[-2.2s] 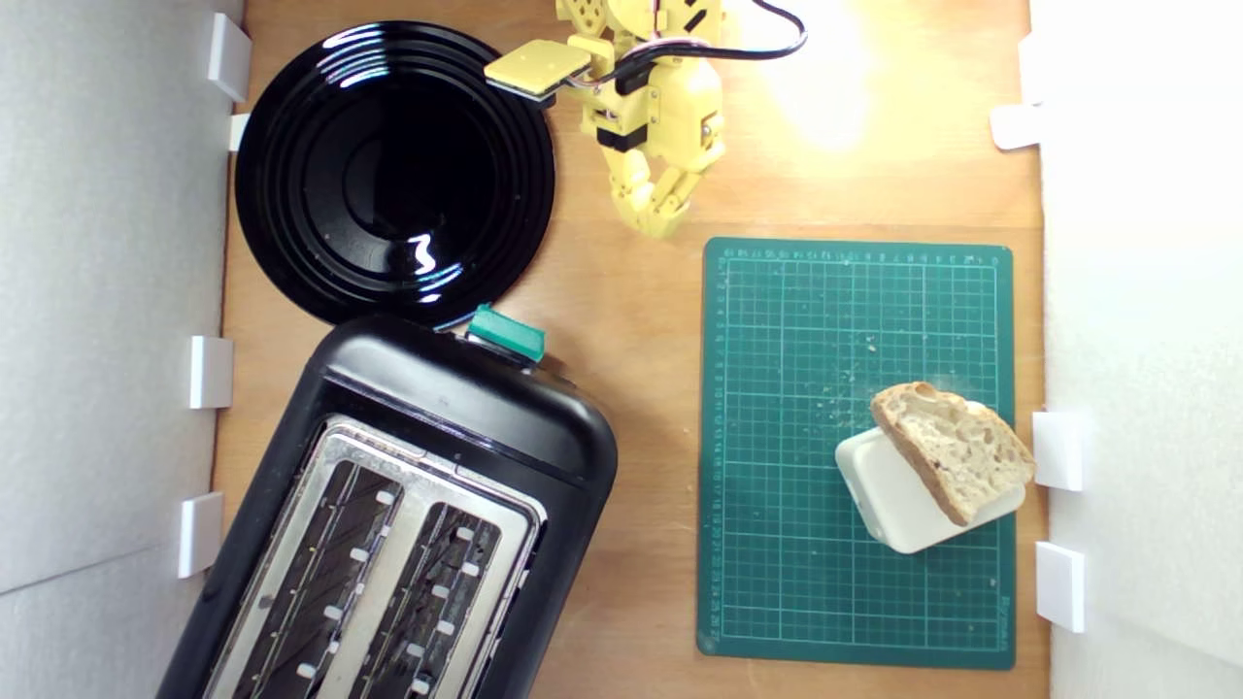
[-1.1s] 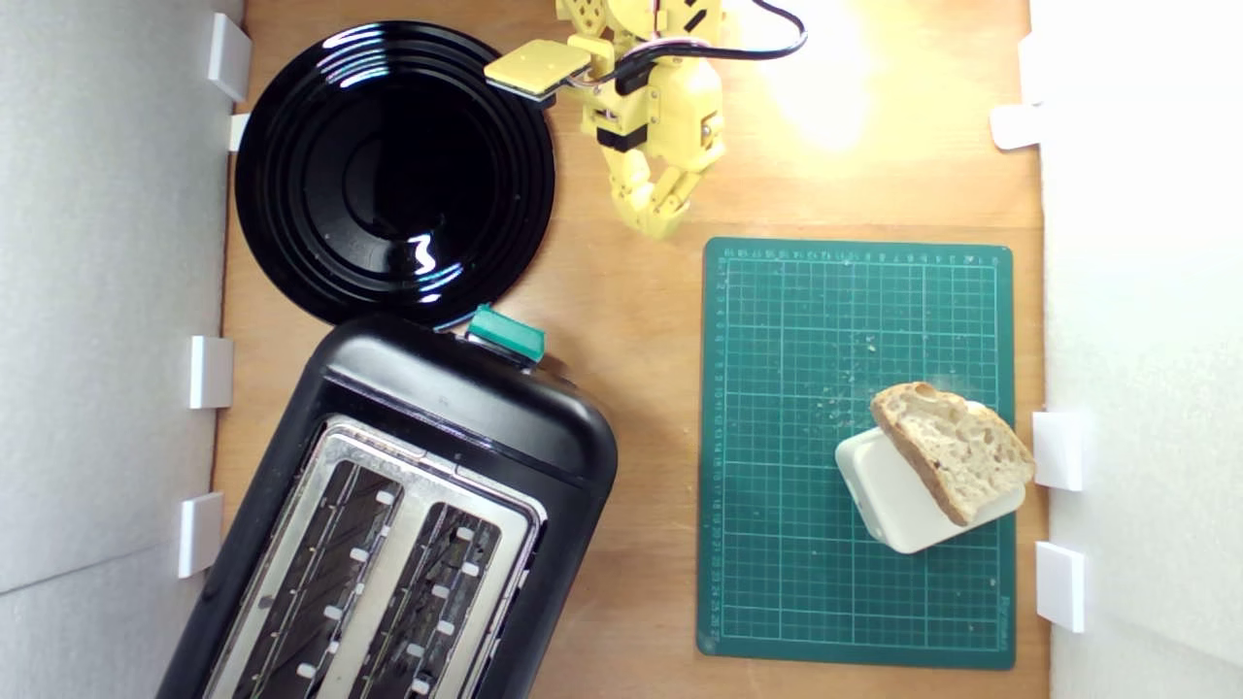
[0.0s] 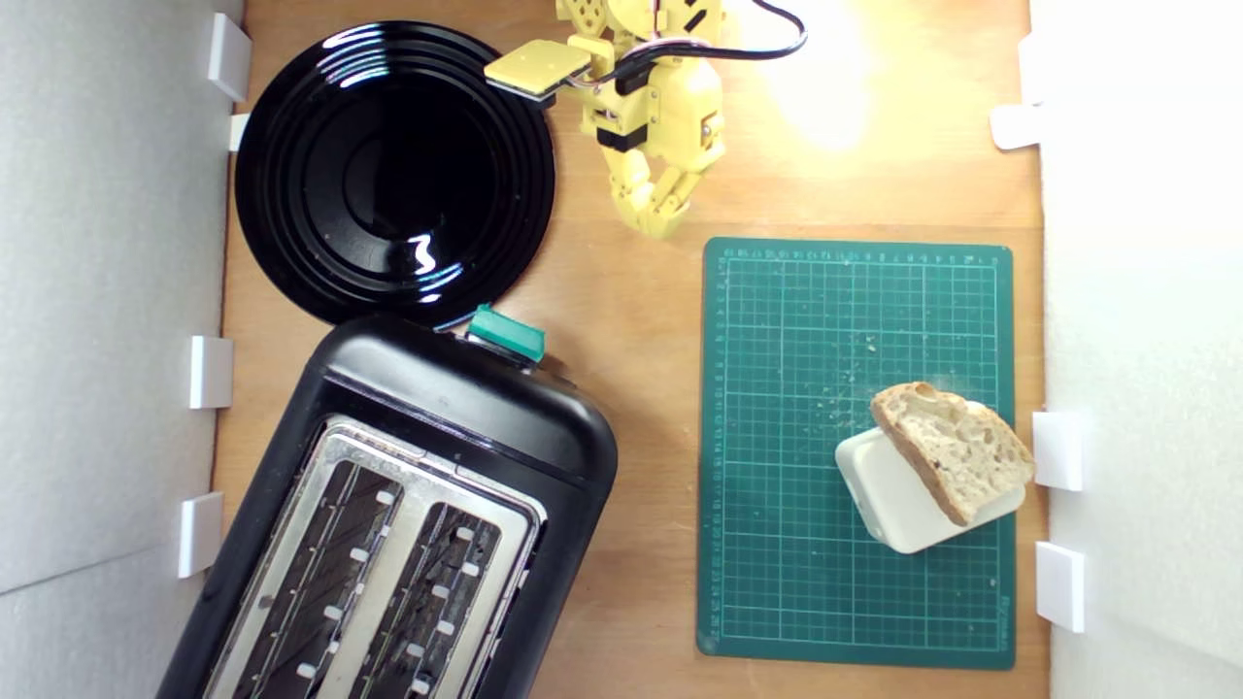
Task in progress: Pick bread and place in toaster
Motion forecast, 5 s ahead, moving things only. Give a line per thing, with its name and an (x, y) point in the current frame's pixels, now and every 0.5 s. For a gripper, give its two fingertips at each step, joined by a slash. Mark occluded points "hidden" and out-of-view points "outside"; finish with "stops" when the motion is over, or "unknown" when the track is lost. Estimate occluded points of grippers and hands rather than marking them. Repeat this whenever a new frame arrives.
robot's right gripper: (650, 229)/(647, 226) (650, 229)/(647, 226) (656, 229)/(652, 226) (655, 236)/(652, 234) (681, 277)/(678, 275) (686, 292)/(683, 291) (732, 290)/(728, 289) (770, 285)/(757, 284) (824, 329)/(796, 327) (866, 333)/(823, 329) (887, 341)/(843, 344)

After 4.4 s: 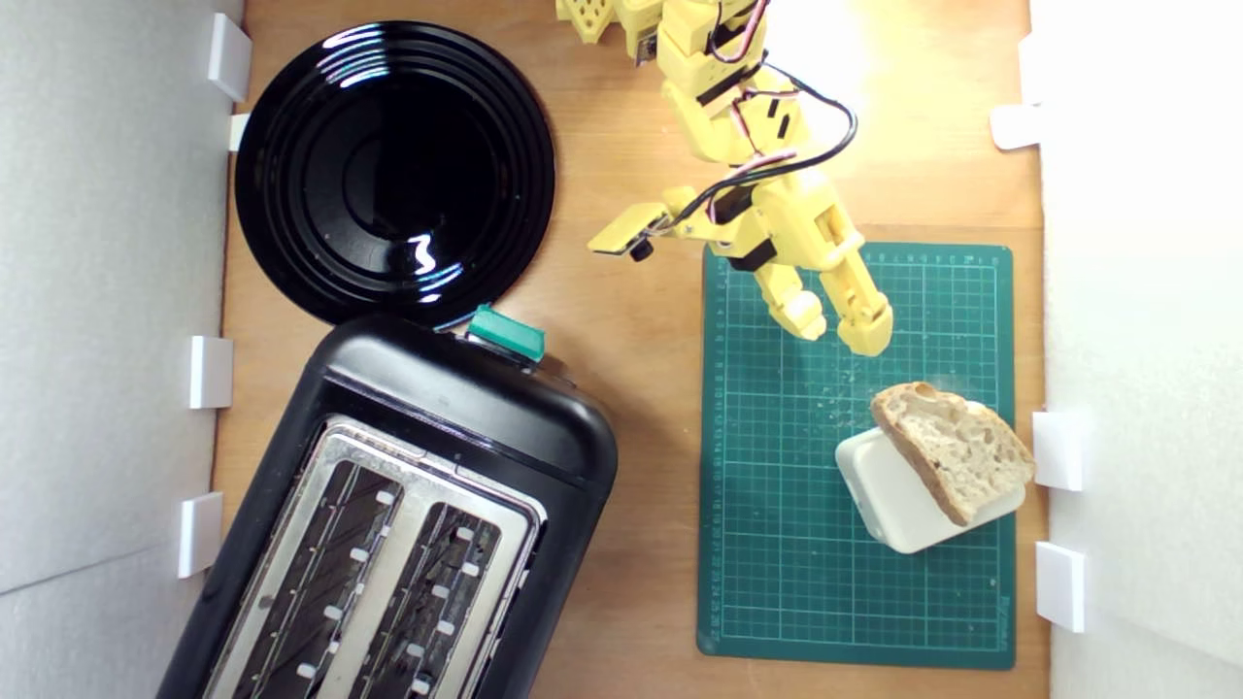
slice of bread: (956, 450) (956, 450) (956, 450) (956, 450) (956, 450) (956, 450) (956, 450) (962, 457) (965, 462) (992, 473) (1037, 491)
robot's right gripper: (862, 335)/(820, 331) (880, 337)/(839, 339) (897, 365)/(849, 366) (912, 376)/(863, 379) (926, 385)/(876, 389) (933, 397)/(884, 401) (944, 398)/(893, 405) (915, 402)/(888, 406) (904, 400)/(886, 403) (932, 428)/(909, 429) (980, 463)/(946, 464)

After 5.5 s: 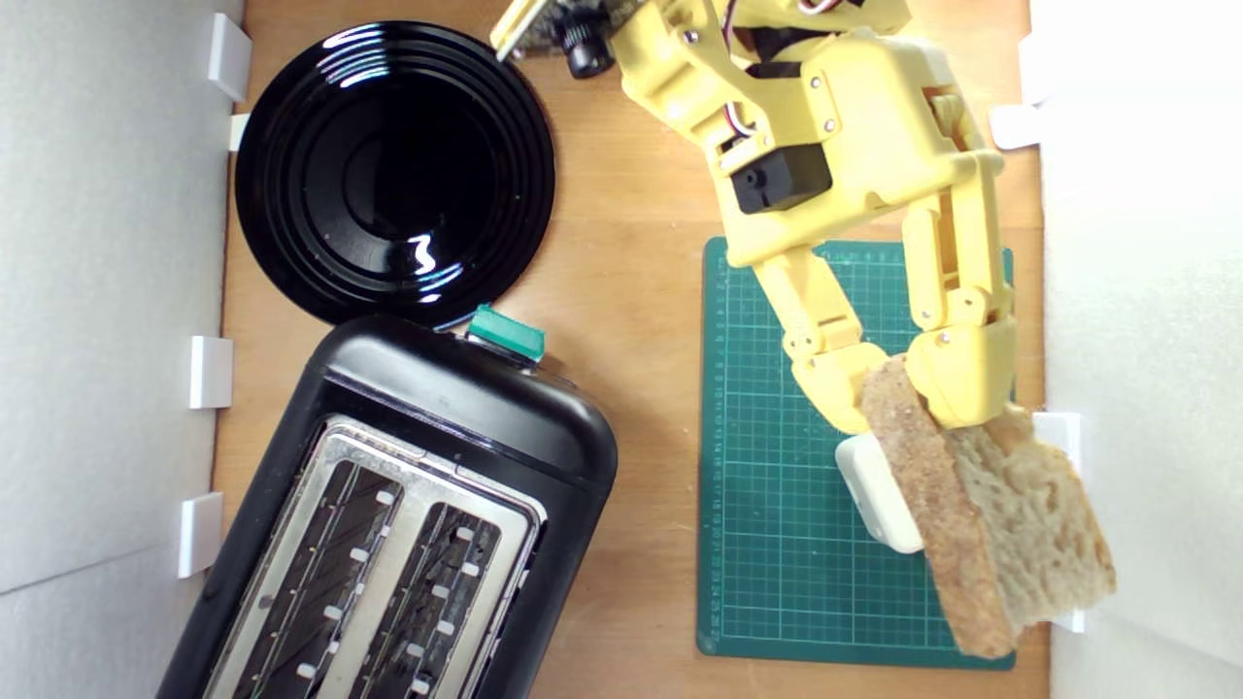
slice of bread: (989, 507) (783, 462) (488, 395) (378, 401) (356, 435) (350, 474) (334, 495) (328, 510) (330, 542) (329, 566) (336, 560)
robot's right gripper: (938, 469)/(887, 470) (761, 365)/(690, 359) (514, 328)/(453, 300) (390, 345)/(337, 311) (391, 402)/(344, 368) (374, 452)/(326, 418) (357, 488)/(312, 454) (353, 495)/(309, 462) (356, 544)/(314, 513) (369, 560)/(332, 532) (391, 586)/(320, 534)

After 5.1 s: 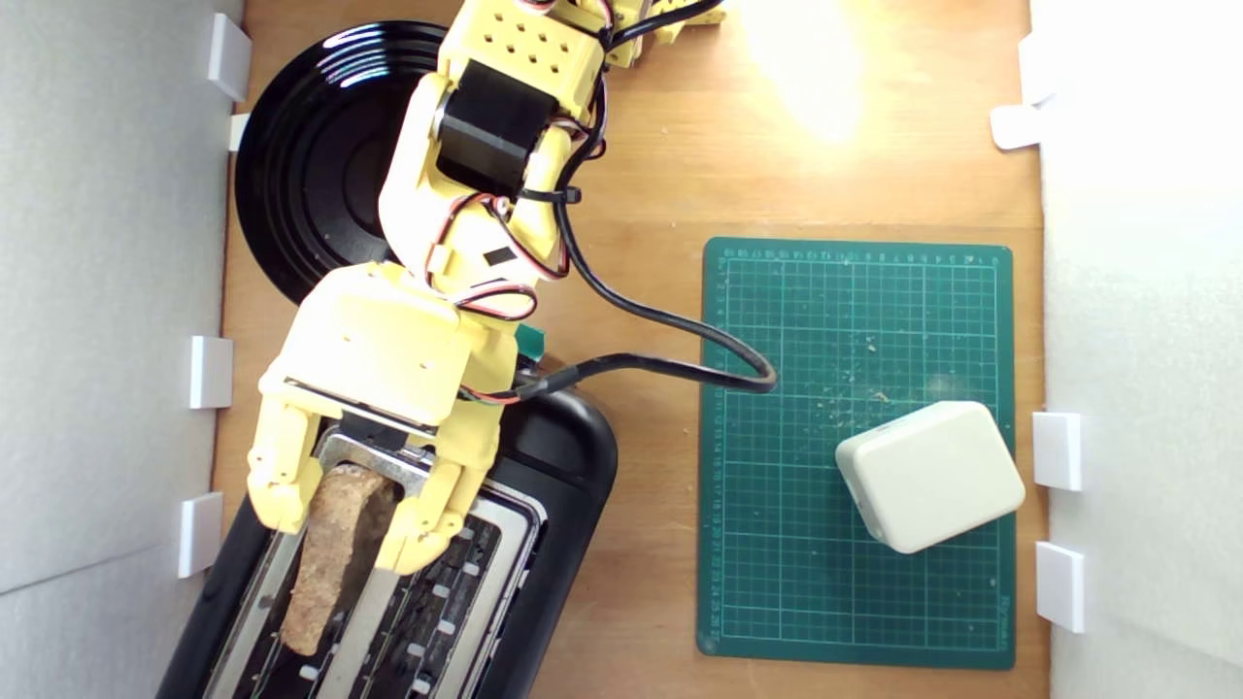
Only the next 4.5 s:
robot's right gripper: (402, 592)/(326, 539) (403, 594)/(298, 531) (678, 537)/(548, 491) (746, 460)/(681, 418) (705, 325)/(684, 313) (680, 271)/(672, 267) (668, 257)/(661, 253) (641, 230)/(634, 226) stops

